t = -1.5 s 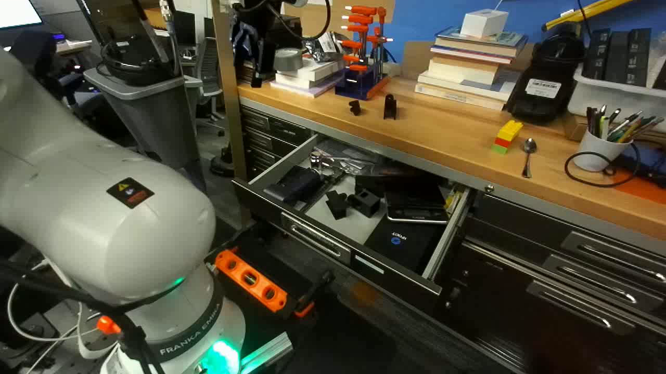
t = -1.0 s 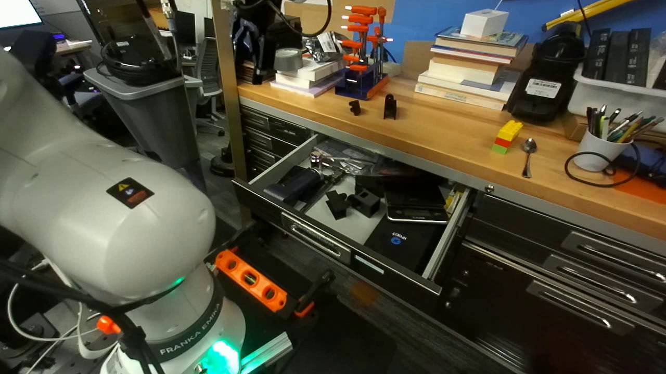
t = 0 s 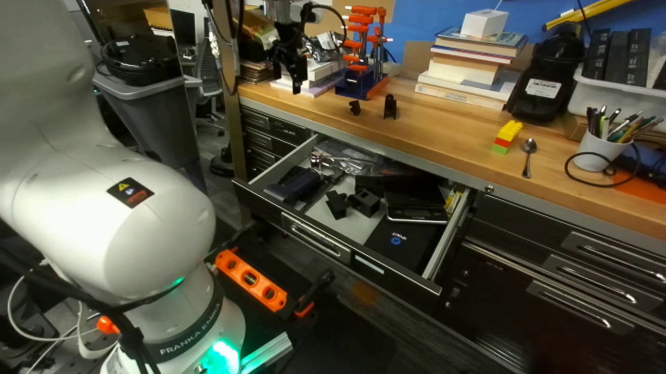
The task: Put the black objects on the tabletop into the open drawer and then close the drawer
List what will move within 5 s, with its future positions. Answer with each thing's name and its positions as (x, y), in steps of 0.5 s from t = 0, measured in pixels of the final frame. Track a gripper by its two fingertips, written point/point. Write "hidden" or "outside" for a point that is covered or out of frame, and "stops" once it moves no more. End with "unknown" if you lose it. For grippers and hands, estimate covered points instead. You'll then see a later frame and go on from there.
small black plastic part: (355, 107) (355, 107) (355, 107) (355, 107) (355, 107) (355, 107) (355, 107) (355, 107) (355, 108) (358, 111) (360, 121)
gripper: (297, 93)/(278, 80) (319, 100)/(300, 88) (337, 104)/(317, 96) (348, 97)/(326, 93) (355, 97)/(333, 96) (362, 109)/(341, 108) (365, 107)/(344, 106) (370, 110)/(350, 107) (362, 111)/(353, 109) (363, 114)/(355, 112) (371, 124)/(361, 120)

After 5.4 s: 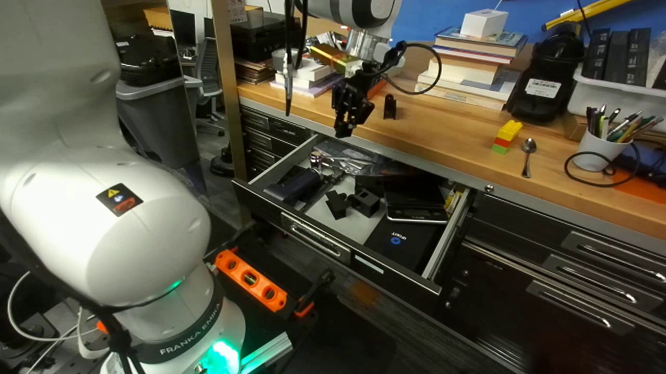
small black plastic part: (342, 131) (308, 159) (299, 185) (300, 202) stops
gripper: (348, 136)/(339, 130) (311, 164)/(305, 156) (300, 189)/(297, 180) (303, 202)/(302, 193) (308, 204)/(307, 186) (329, 161)/(323, 142) (342, 104)/(333, 87) (352, 92)/(348, 74) (365, 99)/(366, 84) (377, 109)/(378, 95) (383, 116)/(382, 102)

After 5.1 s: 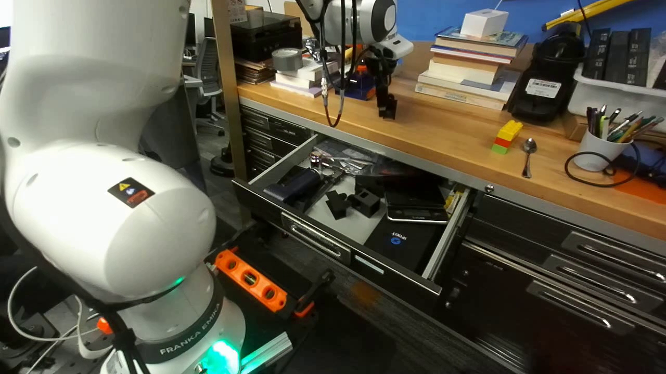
tall black plastic bracket: (390, 107) (390, 107) (390, 107) (390, 109) (393, 110) (384, 124) (358, 157) (336, 183) (326, 204) (329, 211) (345, 209)
gripper: (383, 116)/(383, 102) (387, 116)/(386, 102) (395, 119)/(393, 105) (395, 119)/(391, 107) (400, 120)/(395, 109) (396, 131)/(390, 120) (367, 169)/(360, 154) (337, 198)/(327, 180) (327, 220)/(318, 199) (331, 226)/(322, 205) (346, 222)/(338, 201)

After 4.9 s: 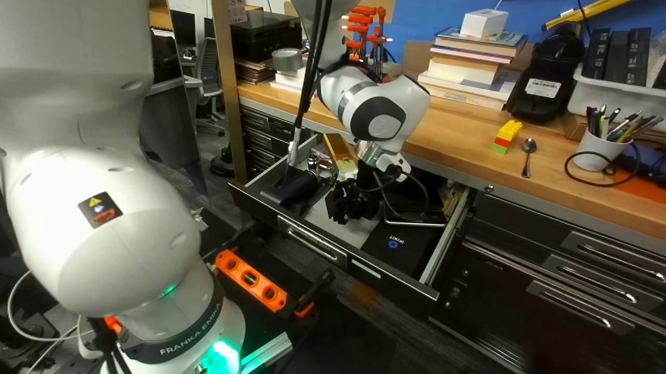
tall black plastic bracket: (338, 209) (361, 210) (360, 220) (353, 225) stops
gripper: (341, 223)/(333, 202) (363, 225)/(354, 203) (369, 234)/(364, 212) (354, 238)/(355, 216) (352, 223)/(354, 202) (356, 204)/(358, 186) (352, 207)/(358, 196) (329, 224)/(342, 211) (318, 229)/(337, 212) (320, 225)/(341, 209) (320, 231)/(345, 218)

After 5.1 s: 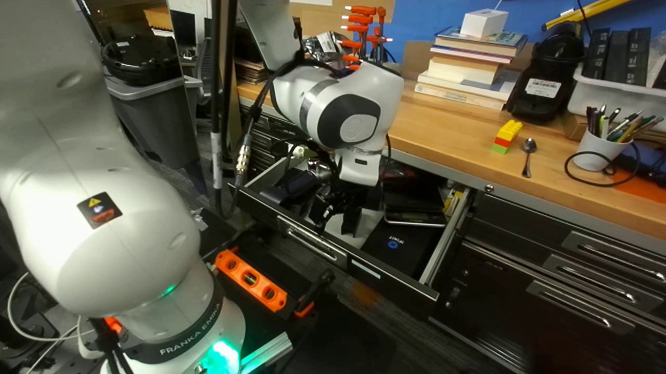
small black plastic part: (297, 210) (297, 209) (307, 199) hidden hidden hidden hidden hidden hidden hidden hidden
tall black plastic bracket: (351, 222) (351, 222) (360, 211) (371, 198) (379, 187) (378, 189) (376, 193) (377, 192) (378, 189) stops
black drawer with metal handle: (353, 215) (353, 215) (361, 207) (370, 198) (376, 191) stops
angular black plastic block: (339, 199) hidden hidden (362, 177) (367, 171) (365, 172) (363, 175) (363, 175) stops
gripper: (320, 233)/(346, 220) (316, 244)/(343, 232) (326, 234)/(353, 219) (325, 208)/(350, 191) (325, 177)/(346, 157) (315, 210)/(332, 189) (325, 209)/(340, 186) (328, 190)/(341, 166) (339, 193)/(352, 168) (353, 191)/(365, 164) (357, 190)/(373, 166)

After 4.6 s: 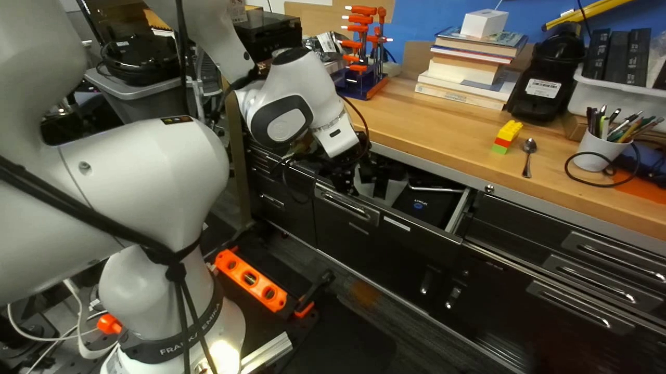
tall black plastic bracket: (380, 187) (380, 187) (380, 187) (380, 187) (380, 187) (380, 187) (381, 186) (387, 180) (398, 170) hidden hidden
black drawer with metal handle: (377, 191) (377, 191) (377, 191) (377, 191) (377, 191) (377, 191) (377, 190) (382, 186) (392, 177) (397, 172) (398, 171)
gripper: (356, 193)/(368, 167) (354, 187)/(372, 164) (324, 194)/(353, 179) (290, 219)/(321, 215) (269, 232)/(293, 225) (265, 226)/(285, 215) (262, 219)/(280, 206) (281, 217)/(298, 202) (295, 194)/(309, 179) (297, 183)/(310, 167) (302, 189)/(314, 172)

